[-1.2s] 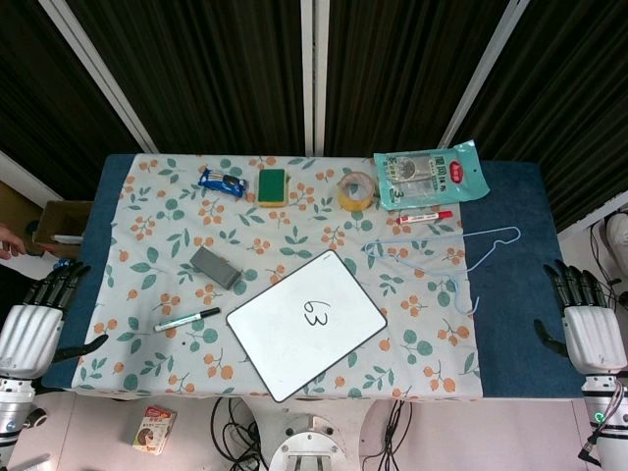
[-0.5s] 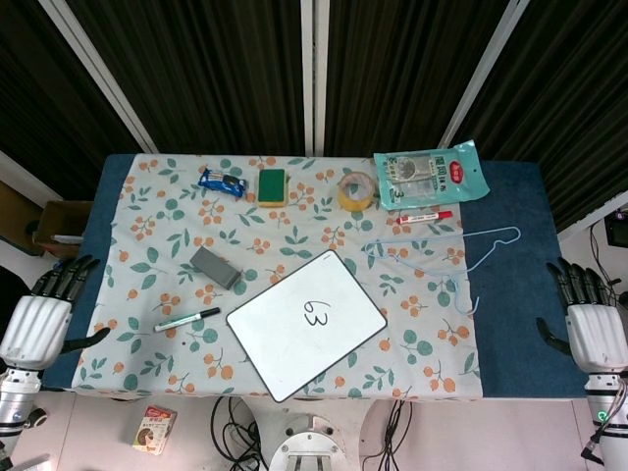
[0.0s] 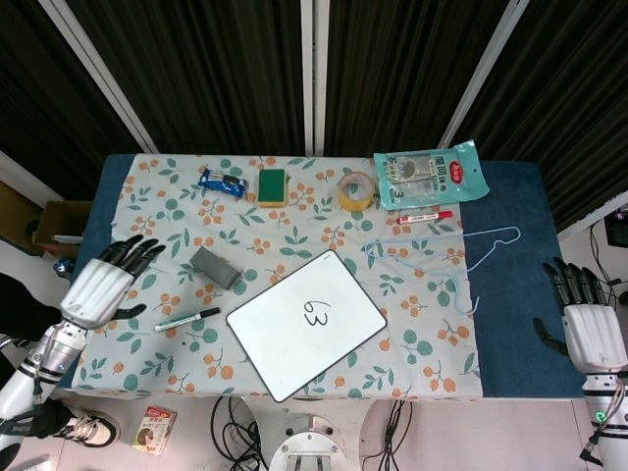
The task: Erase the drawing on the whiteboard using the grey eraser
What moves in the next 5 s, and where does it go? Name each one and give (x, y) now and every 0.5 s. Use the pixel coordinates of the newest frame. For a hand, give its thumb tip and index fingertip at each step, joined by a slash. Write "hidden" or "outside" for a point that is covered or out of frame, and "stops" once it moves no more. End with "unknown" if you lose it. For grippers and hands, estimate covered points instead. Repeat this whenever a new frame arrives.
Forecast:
grey eraser: (216, 268) (216, 268) (216, 268) (216, 268) (216, 268) (216, 267) (218, 265) (236, 283) (261, 323) (277, 340) (289, 332)
left robot hand: (145, 306)/(164, 246) (186, 299)/(210, 251) (210, 291)/(235, 258) (212, 287)/(236, 257) (213, 283)/(233, 258) (213, 281)/(228, 260) (216, 279)/(228, 258) (233, 297)/(246, 275) (257, 336)/(273, 314) (274, 352)/(292, 332) (287, 345)/(304, 324)
right robot hand: (536, 318)/(544, 263) (543, 321)/(551, 265) (547, 321)/(557, 266) (549, 320)/(561, 265) (550, 320)/(563, 265) (548, 319)/(561, 264) (547, 319)/(559, 264) (550, 318)/(563, 263) (557, 318)/(571, 263) (563, 317)/(580, 263) (569, 318)/(587, 263)

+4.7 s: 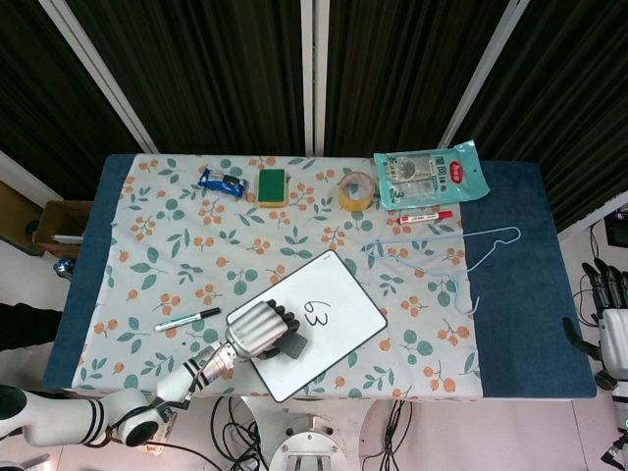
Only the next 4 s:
grey eraser: (281, 338) (295, 328) (307, 318) (313, 305) (308, 287) (276, 267) (232, 262) (222, 265) (222, 266)
left robot hand: (279, 350)/(296, 330) (293, 341)/(310, 321) (307, 331)/(322, 310) (314, 318)/(327, 296) (310, 301)/(321, 278) (279, 280)/(288, 256) (237, 275)/(243, 250) (223, 278)/(237, 232) (159, 296)/(152, 235)
right robot hand: (565, 317)/(583, 263) (571, 318)/(591, 264) (576, 318)/(598, 263) (582, 317)/(607, 262) (586, 317)/(612, 262) (580, 316)/(604, 261) (572, 315)/(593, 260) (569, 316)/(591, 261) (571, 319)/(587, 263)

